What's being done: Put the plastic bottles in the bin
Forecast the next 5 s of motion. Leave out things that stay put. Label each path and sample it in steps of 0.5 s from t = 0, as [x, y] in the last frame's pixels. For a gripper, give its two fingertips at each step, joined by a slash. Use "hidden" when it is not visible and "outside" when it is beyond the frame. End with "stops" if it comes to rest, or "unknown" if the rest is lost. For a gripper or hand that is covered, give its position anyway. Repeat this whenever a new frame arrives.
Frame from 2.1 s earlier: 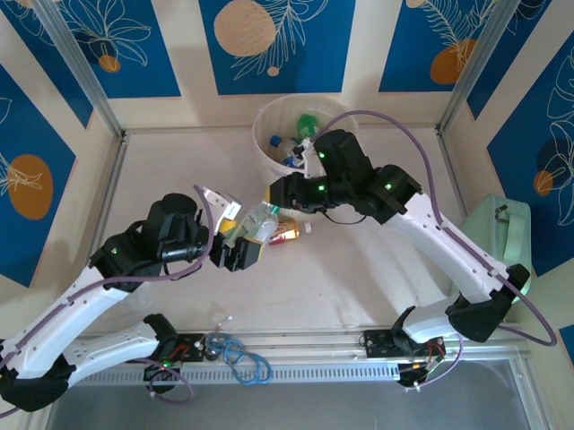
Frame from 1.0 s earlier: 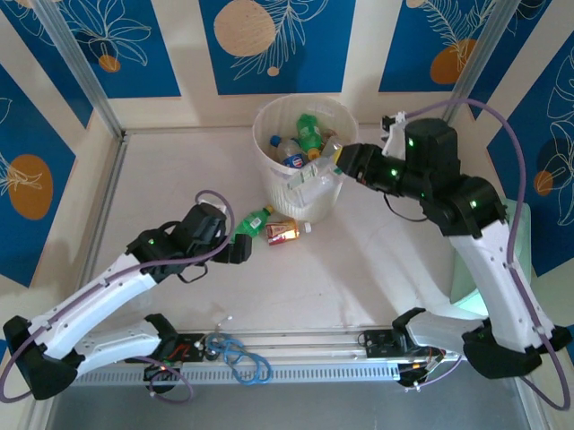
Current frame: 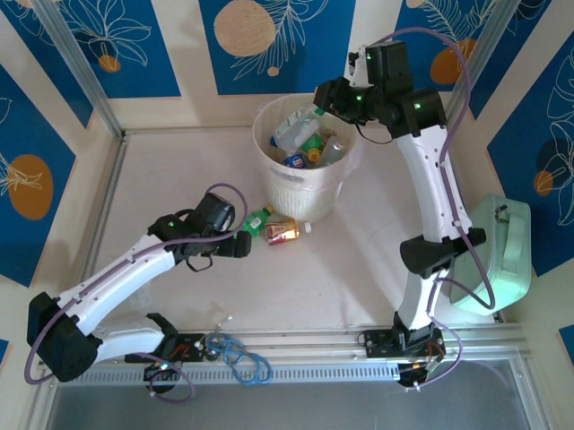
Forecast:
clear bottle with green cap: [298, 128] [299, 144] [298, 159] stops
green bottle with yellow cap: [252, 226] [252, 226] [252, 226] [252, 226] [252, 226] [251, 227] [251, 229] [247, 226] [239, 208] [245, 193] [252, 188]
robot's left gripper: [213, 240]/[243, 243] [213, 240]/[242, 242] [213, 239]/[244, 239] [215, 239]/[244, 239] [222, 245]/[250, 245] [227, 235]/[256, 240] [235, 240]/[255, 243] [232, 246]/[249, 247] [222, 229]/[239, 230] [243, 216]/[255, 217] [254, 212]/[261, 213]
robot's right gripper: [317, 100]/[328, 105] [311, 117]/[323, 120] [295, 117]/[316, 122] [313, 129]/[329, 131] [326, 168]/[340, 169] [319, 185]/[342, 186] [317, 188]/[338, 189] [321, 189]/[340, 190] [307, 187]/[325, 189] [255, 200]/[278, 201] [248, 187]/[269, 188]

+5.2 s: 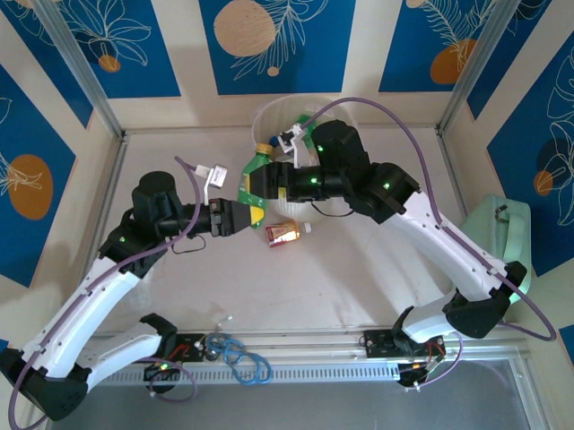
green bottle with yellow cap: [255, 186] [259, 179] [263, 174] [263, 162] [259, 144] [272, 127] [288, 130] [294, 135] stops
robot's left gripper: [256, 210]/[262, 212] [263, 205]/[267, 205] [258, 201]/[263, 203] [261, 198]/[264, 199] [254, 190]/[261, 191] [259, 143]/[275, 142] [256, 140]/[283, 141] [217, 169]/[245, 169] [242, 230]/[262, 229] [263, 224]/[279, 221] [268, 234]/[282, 231]
robot's right gripper: [248, 184]/[266, 186] [252, 177]/[265, 179] [262, 165]/[273, 169] [260, 164]/[271, 169] [275, 159]/[294, 167] [352, 178]/[371, 189] [360, 184]/[378, 195] [350, 190]/[368, 198] [324, 214]/[344, 218] [327, 221]/[347, 226] [327, 221]/[347, 225]

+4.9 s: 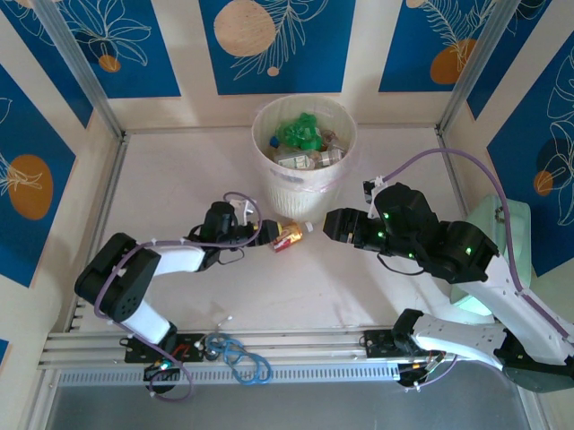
red and gold labelled bottle with white cap: [289, 236] [291, 237] [294, 239] [297, 240] [298, 237] [286, 232] [281, 213] [284, 204] [288, 200] [290, 193] [319, 138]
robot's left gripper: [267, 232]/[281, 229] [274, 248]/[291, 249] [269, 243]/[294, 254] [279, 243]/[300, 254] [281, 245]/[296, 253] [271, 239]/[286, 250] [275, 232]/[285, 234] [283, 225]/[286, 222] [288, 222]/[289, 219] [288, 213]/[291, 209] [260, 210]/[280, 208]
robot's right gripper: [327, 221]/[347, 225] [331, 221]/[351, 225] [334, 219]/[354, 224] [341, 217]/[360, 223] [351, 214]/[369, 221] [340, 212]/[358, 221] [286, 214]/[316, 218] [282, 197]/[311, 202] [273, 193]/[297, 198] [276, 186]/[293, 190] [308, 130]/[325, 135]

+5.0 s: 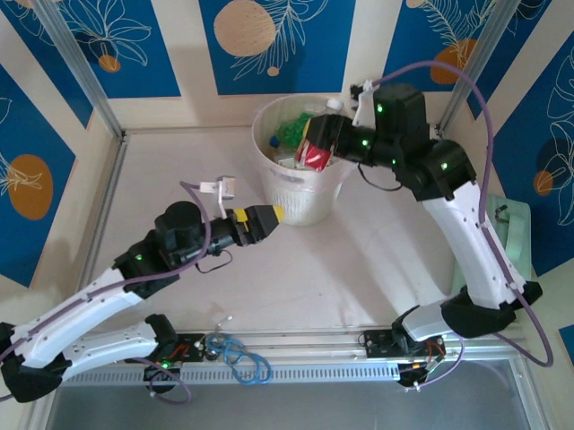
green bottle with yellow cap: [292, 135] [292, 135] [292, 135] [282, 136] [274, 137] stops
red and gold labelled bottle with white cap: [319, 138] [320, 116] [325, 123] hidden [325, 117] stops
robot's left gripper: [261, 211]/[280, 209] [211, 218]/[244, 218] [206, 223]/[239, 221] [207, 224]/[238, 220] [212, 225]/[238, 220] [213, 226]/[238, 221] [211, 227]/[237, 222] [188, 192]/[223, 188] [159, 205]/[195, 205] [159, 215]/[191, 213] [162, 208]/[193, 206]
robot's right gripper: [308, 131]/[324, 136] [311, 106]/[331, 105] [317, 108]/[342, 100] [307, 111]/[336, 99] [341, 97]/[345, 97] [326, 104]/[329, 104] [316, 111]/[321, 111] [318, 123]/[348, 121] [365, 217]/[401, 220] [387, 231]/[419, 239] [369, 205]/[398, 207]

